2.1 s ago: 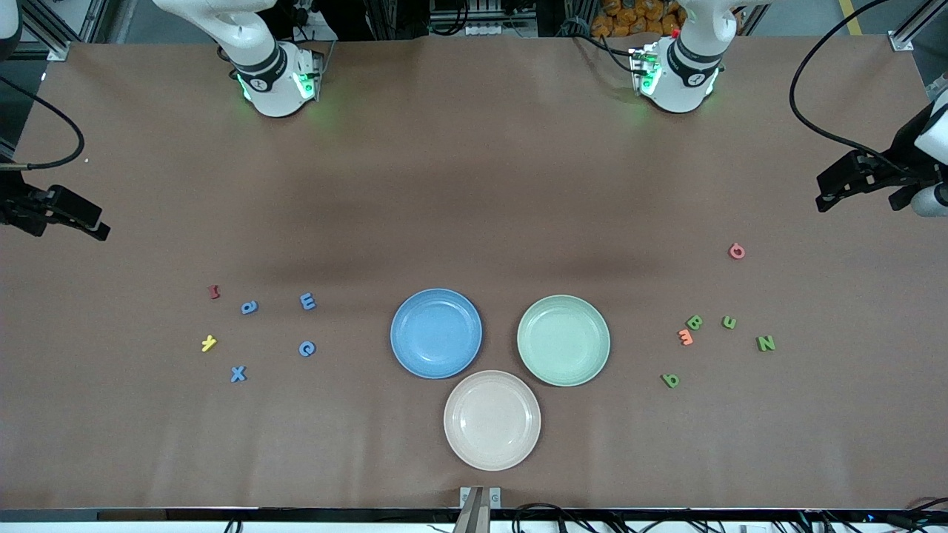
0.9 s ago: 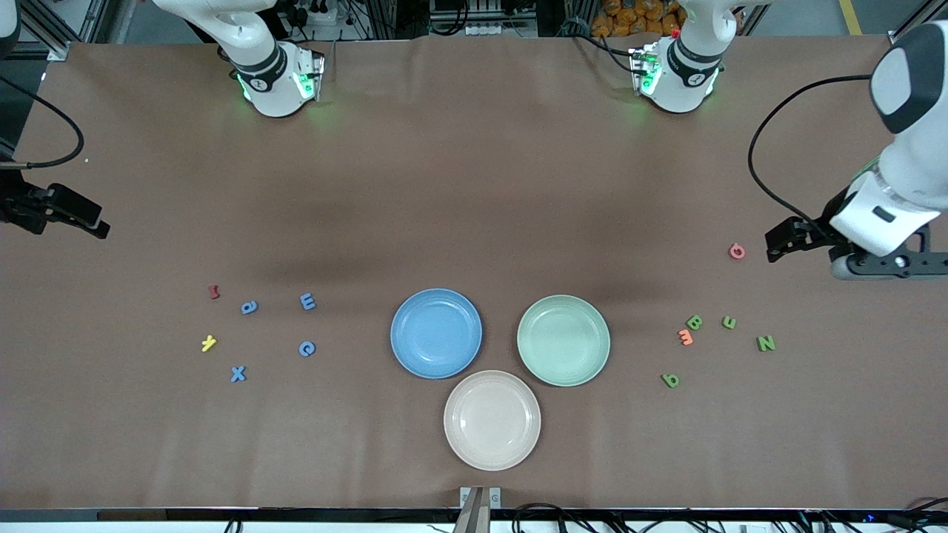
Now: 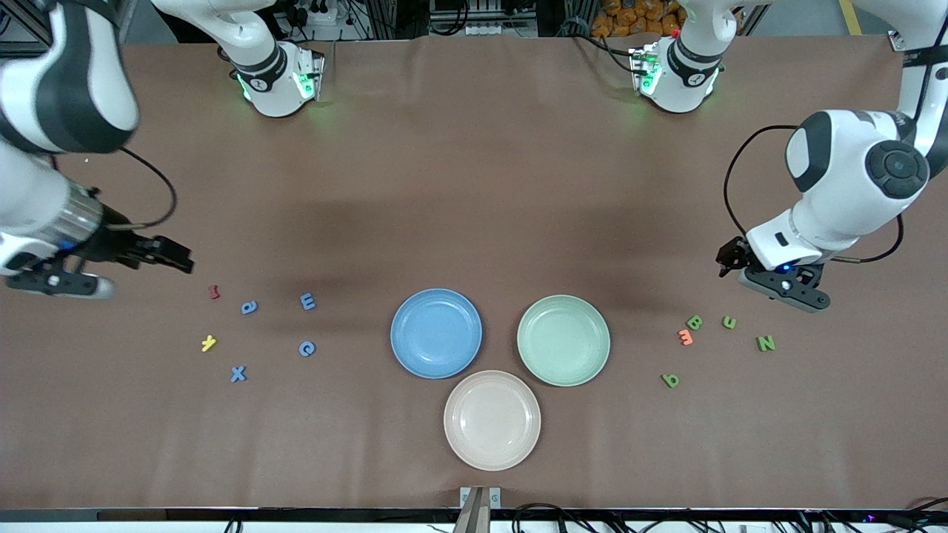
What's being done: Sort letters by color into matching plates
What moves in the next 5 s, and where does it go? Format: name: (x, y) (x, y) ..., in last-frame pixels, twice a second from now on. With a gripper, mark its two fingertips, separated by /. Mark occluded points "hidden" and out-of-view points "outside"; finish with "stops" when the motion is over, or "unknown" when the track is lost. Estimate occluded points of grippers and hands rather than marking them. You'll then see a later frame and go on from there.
robot's left gripper: (722, 275)/(768, 294) (707, 284)/(747, 309) (696, 288)/(731, 314) (695, 288)/(726, 314) (689, 297)/(717, 322) (684, 300)/(710, 325) (691, 304)/(715, 327) (685, 311)/(708, 332) (689, 321)/(699, 329) (683, 324)/(693, 332) (646, 321)/(657, 328)
robot's right gripper: (144, 265)/(192, 269) (214, 281)/(259, 274) (262, 298)/(303, 286) (277, 312)/(315, 299) (282, 309)/(319, 294) (285, 307)/(319, 293) (291, 308)/(320, 296) (298, 308)/(315, 300) (299, 309)/(313, 303) (300, 310)/(311, 306) (294, 315)/(305, 311)

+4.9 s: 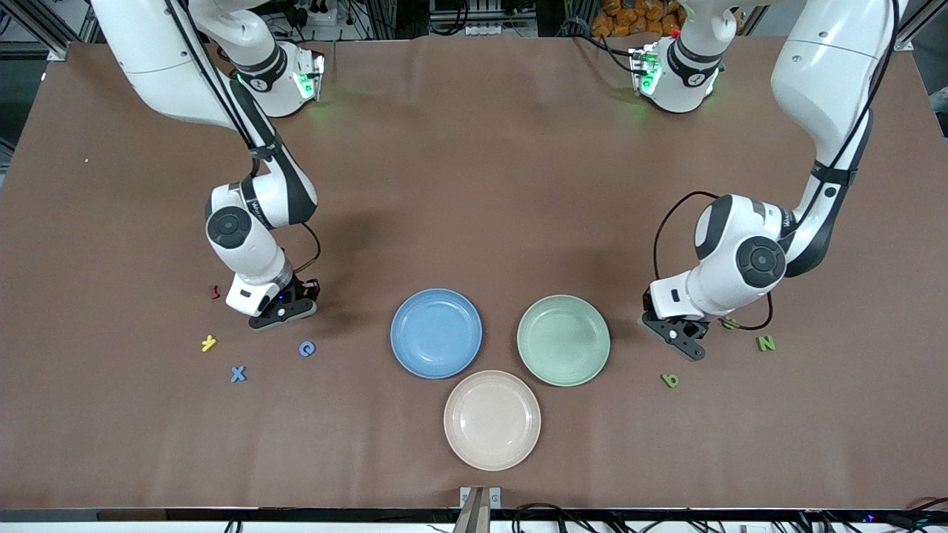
blue letter E: hidden hidden (375, 320) (424, 324) (432, 329) stops
robot's left gripper: (649, 320)/(660, 328) (600, 319)/(610, 326) (578, 323)/(589, 329) (574, 325)/(599, 340) (623, 340)/(659, 365) (651, 346)/(685, 376) (654, 353)/(687, 381) (652, 358)/(685, 386) (650, 359)/(682, 384) (652, 364)/(678, 385) (659, 372)/(673, 383)
robot's right gripper: (295, 314)/(306, 310) (310, 322)/(322, 321) (372, 321)/(384, 322) (422, 320)/(434, 322) (389, 326)/(426, 331) (305, 344)/(342, 353) (292, 341)/(329, 349) (292, 334)/(328, 341) (290, 337)/(326, 343) (291, 338)/(326, 344) (291, 343)/(319, 347)

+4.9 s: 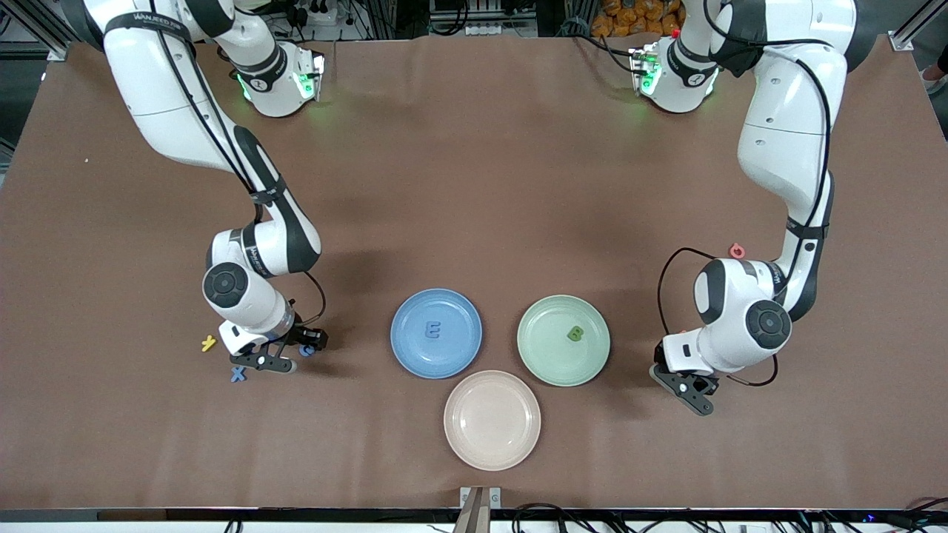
blue letter G: (307, 348) (305, 349) hidden hidden hidden hidden hidden (415, 336) (413, 347) stops
robot's left gripper: (659, 372)/(673, 383) (659, 372)/(673, 383) (645, 370)/(658, 381) (624, 360)/(637, 370) (591, 346)/(605, 356) (572, 339)/(589, 348) (581, 333)/(619, 351) (649, 322)/(687, 342) (684, 315)/(721, 336) (700, 312)/(737, 330) (712, 310)/(749, 326)
robot's right gripper: (292, 342)/(320, 346) (290, 345)/(315, 349) (292, 351)/(312, 354) (294, 352)/(310, 354) (296, 352)/(310, 355) (324, 355)/(337, 358) (381, 343)/(395, 346) (410, 329)/(432, 332) (379, 334)/(417, 337) (291, 351)/(331, 352) (236, 333)/(277, 331)

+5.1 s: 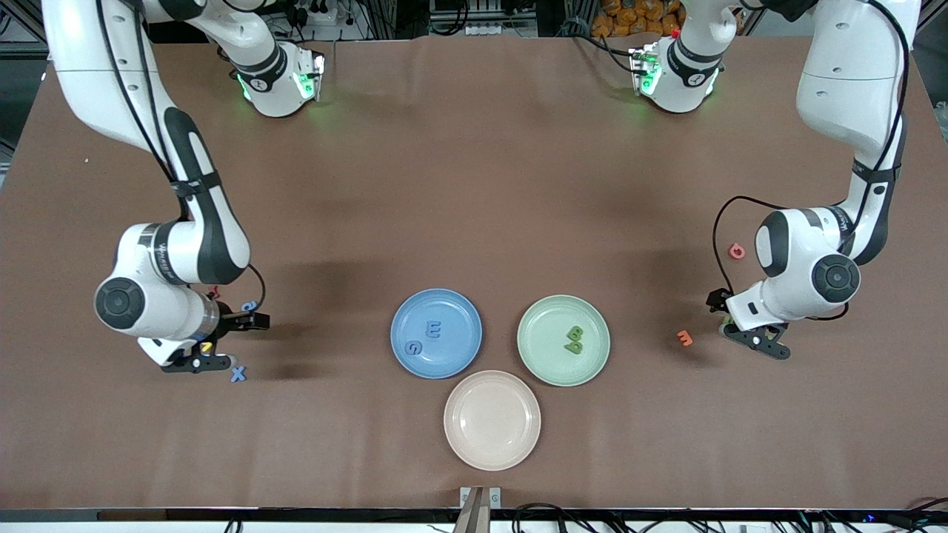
blue letter P: (249, 306) (249, 306) hidden (249, 306) (249, 306) (249, 306) (249, 306) (249, 314) (291, 322) (362, 324) (418, 322)
green letter U: (729, 321) (729, 321) (729, 321) (729, 321) hidden hidden hidden hidden hidden hidden (555, 324)
robot's left gripper: (713, 310)/(749, 325) (716, 311)/(747, 323) (718, 315)/(743, 325) (725, 320)/(735, 324) (714, 329)/(724, 334) (665, 331)/(676, 336) (593, 312)/(604, 316) (563, 310)/(574, 313) (552, 314)/(563, 317) (555, 311)/(594, 320) (639, 311)/(680, 325)
robot's right gripper: (224, 328)/(265, 326) (214, 325)/(253, 324) (218, 312)/(256, 312) (226, 308)/(263, 307) (230, 306)/(264, 305) (241, 308)/(260, 307) (243, 309)/(258, 308) (242, 313)/(256, 312) (280, 328)/(294, 328) (358, 324)/(373, 325) (417, 320)/(432, 321)

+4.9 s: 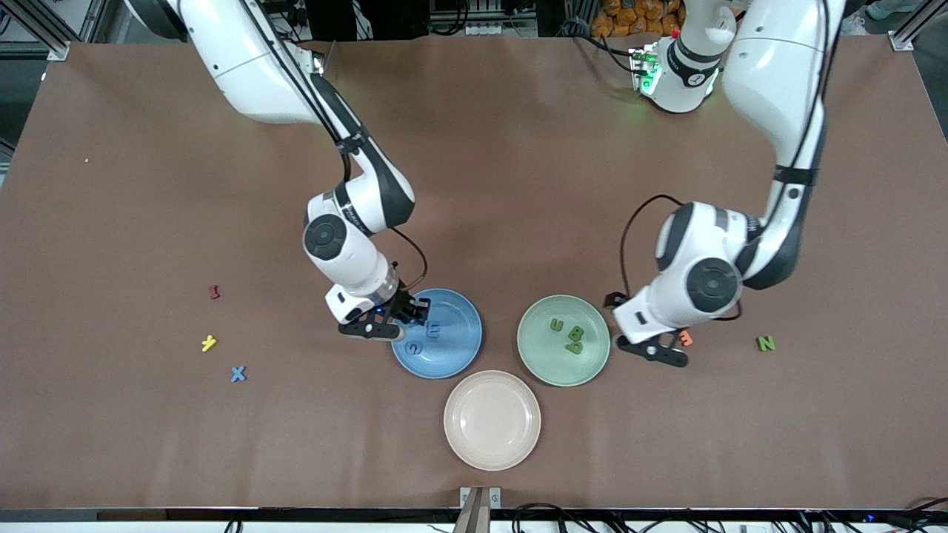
robot's left gripper: (613, 310)/(655, 322) (682, 308)/(720, 328) (710, 309)/(749, 326) (724, 322)/(764, 333) (739, 337)/(776, 341) (752, 339)/(788, 340) (755, 338)/(787, 338) (757, 337)/(788, 337) (757, 338)/(785, 338) (756, 340)/(781, 340) (757, 343)/(772, 343)
robot's right gripper: (408, 320)/(423, 321) (411, 325)/(436, 327) (346, 347)/(384, 349) (270, 360)/(309, 360) (218, 362)/(258, 356) (204, 360)/(243, 355) (215, 369)/(254, 363) (219, 375)/(258, 369) (220, 379)/(259, 372) stops

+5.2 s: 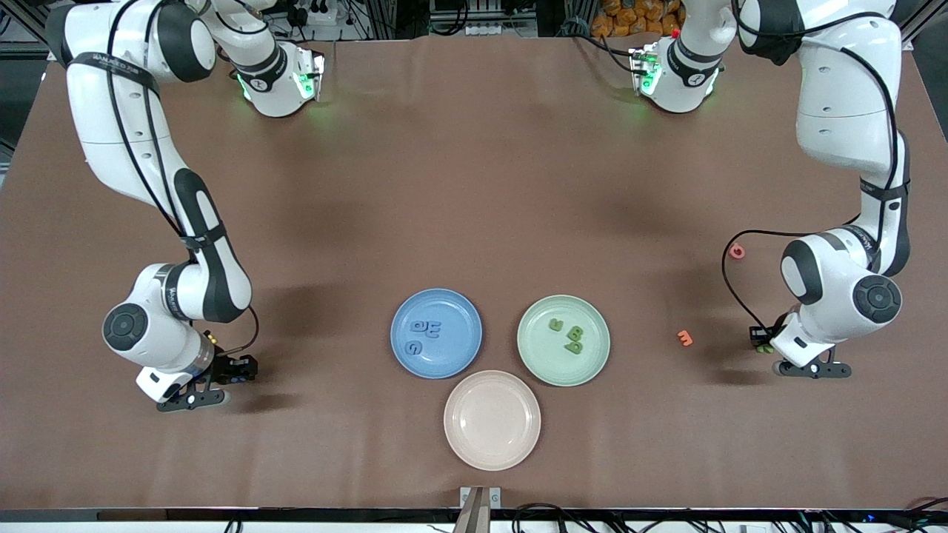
blue letter X: (237, 373) (237, 374) (237, 375) (236, 375) (235, 376) (235, 377) (253, 375) (326, 366) (406, 339) (437, 329) (452, 346)
green letter N: (764, 345) (710, 348) (668, 346) hidden hidden hidden hidden hidden (557, 346) stops
robot's left gripper: (756, 345)/(770, 345) (706, 346)/(720, 349) (646, 344)/(660, 349) (590, 328)/(603, 333) (545, 308)/(558, 313) (539, 311)/(552, 316) (542, 320)/(555, 326) (552, 331)/(567, 338) (583, 333)/(626, 349) (637, 287)/(687, 303) (711, 264)/(766, 277)
robot's right gripper: (226, 381)/(252, 376) (223, 378)/(249, 374) (222, 377)/(248, 373) (225, 377)/(245, 374) (228, 378)/(244, 376) (230, 378)/(242, 376) (242, 377)/(254, 376) (324, 363)/(336, 364) (395, 338)/(407, 339) (426, 322)/(439, 325) (386, 336)/(424, 339)

